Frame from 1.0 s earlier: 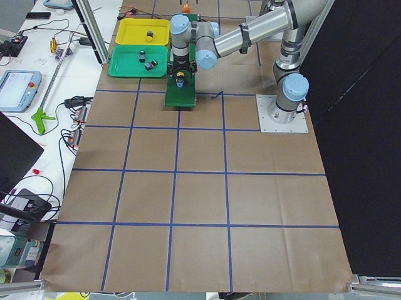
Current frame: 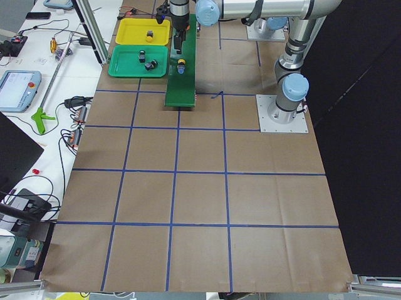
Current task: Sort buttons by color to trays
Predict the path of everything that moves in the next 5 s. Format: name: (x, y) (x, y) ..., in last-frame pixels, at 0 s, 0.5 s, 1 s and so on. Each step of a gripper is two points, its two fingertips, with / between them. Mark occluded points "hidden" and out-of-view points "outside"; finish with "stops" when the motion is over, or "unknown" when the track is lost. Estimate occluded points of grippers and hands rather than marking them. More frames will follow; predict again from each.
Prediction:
yellow-capped push button: (181, 66) (182, 62) (182, 57) (182, 53) (182, 48) (182, 43) hidden hidden (166, 12) (143, 17) (143, 27)
robot's left gripper: (179, 55)/(184, 43) (180, 44)/(182, 32) stops
robot's right gripper: (197, 9)/(182, 9) (196, 15)/(181, 15) (193, 24)/(179, 24) (191, 37)/(177, 36) (192, 43)/(178, 43) (189, 40)/(176, 40) (184, 36)/(178, 36) (181, 23)/(175, 23) (169, 14)/(163, 13) (147, 20)/(142, 19) (144, 29)/(136, 27)

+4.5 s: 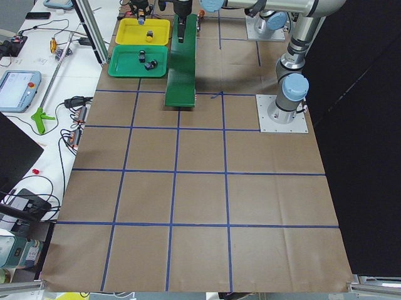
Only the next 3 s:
yellow-capped push button: (141, 17) (143, 28) (146, 39) stops
robot's right gripper: (146, 21)/(140, 20) (144, 29)/(136, 28) (148, 20)/(134, 17) outside outside outside outside

